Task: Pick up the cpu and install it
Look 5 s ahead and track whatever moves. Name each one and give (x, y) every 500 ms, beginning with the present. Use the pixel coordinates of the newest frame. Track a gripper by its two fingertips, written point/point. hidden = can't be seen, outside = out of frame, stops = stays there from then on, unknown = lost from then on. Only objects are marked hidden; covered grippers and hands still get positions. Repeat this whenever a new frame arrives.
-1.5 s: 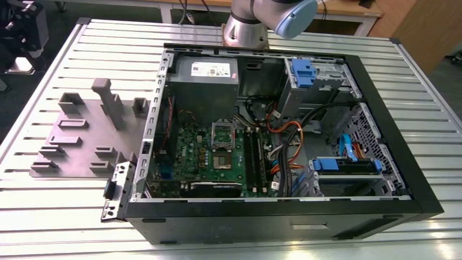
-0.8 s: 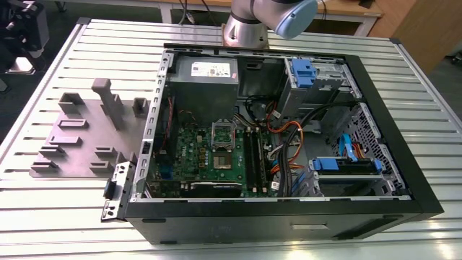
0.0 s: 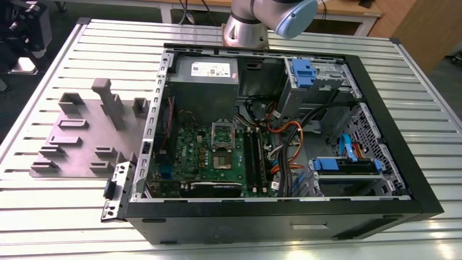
square silver CPU chip: (24, 66) (25, 66) (27, 66) (29, 66) (30, 66) (32, 66) (33, 66) (35, 66) stops
gripper: (44, 75)/(19, 75) (45, 75)/(20, 75) (46, 75)/(20, 75) (48, 75)/(23, 75) (49, 75)/(24, 75) (52, 75)/(27, 75) (53, 75)/(27, 75) (54, 75)/(29, 75) (55, 75)/(30, 75) stops

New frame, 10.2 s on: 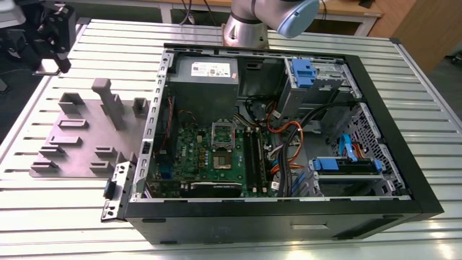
square silver CPU chip: (48, 67) (49, 67) (50, 67) (51, 67) (51, 67) (53, 67) (54, 67) (56, 67) stops
gripper: (67, 76)/(41, 75) (68, 76)/(42, 75) (69, 76)/(43, 75) (69, 76)/(44, 75) (70, 76)/(45, 75) (72, 76)/(46, 75) (73, 76)/(48, 75) (74, 76)/(49, 76) stops

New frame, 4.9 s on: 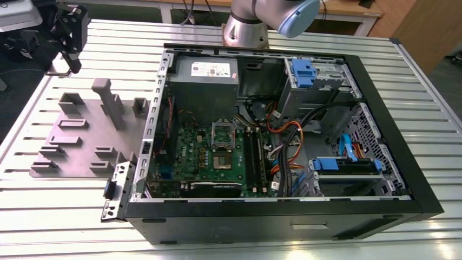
square silver CPU chip: (58, 67) (60, 68) (61, 68) (62, 68) (63, 68) (64, 68) (67, 68) (73, 69) (75, 71) (78, 72) (82, 73)
gripper: (77, 76)/(52, 76) (78, 76)/(53, 76) (79, 76)/(54, 76) (81, 76)/(55, 76) (82, 76)/(57, 76) (82, 76)/(57, 76) (86, 76)/(61, 76) (91, 77)/(66, 76) (92, 79)/(67, 79) (98, 80)/(73, 80) (101, 81)/(76, 80)

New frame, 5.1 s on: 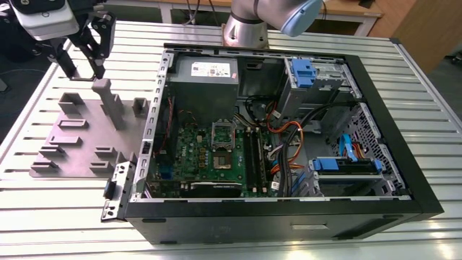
square silver CPU chip: (83, 73) (83, 73) (84, 73) (87, 73) (90, 73) (94, 73) (94, 74) (95, 74) (97, 74) (100, 74) (101, 75)
gripper: (101, 81)/(76, 80) (101, 81)/(76, 80) (102, 81)/(77, 80) (105, 81)/(80, 80) (109, 81)/(84, 80) (112, 81)/(87, 80) (112, 81)/(87, 81) (112, 82)/(87, 81) (115, 82)/(90, 81) (117, 82)/(92, 81) (119, 82)/(94, 81)

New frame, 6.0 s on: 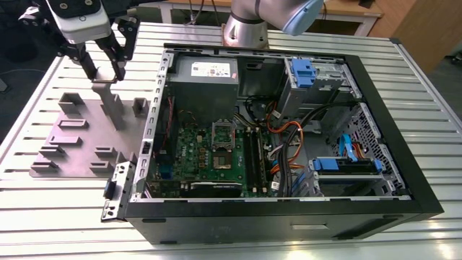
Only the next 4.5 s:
square silver CPU chip: (104, 75) (106, 75) (108, 75) (110, 75) (112, 75) (113, 75) (114, 75) stops
gripper: (122, 82)/(97, 81) (123, 82)/(98, 81) (125, 82)/(100, 81) (127, 82)/(102, 81) (129, 82)/(104, 81) (130, 82)/(105, 81) (131, 82)/(106, 81) stops

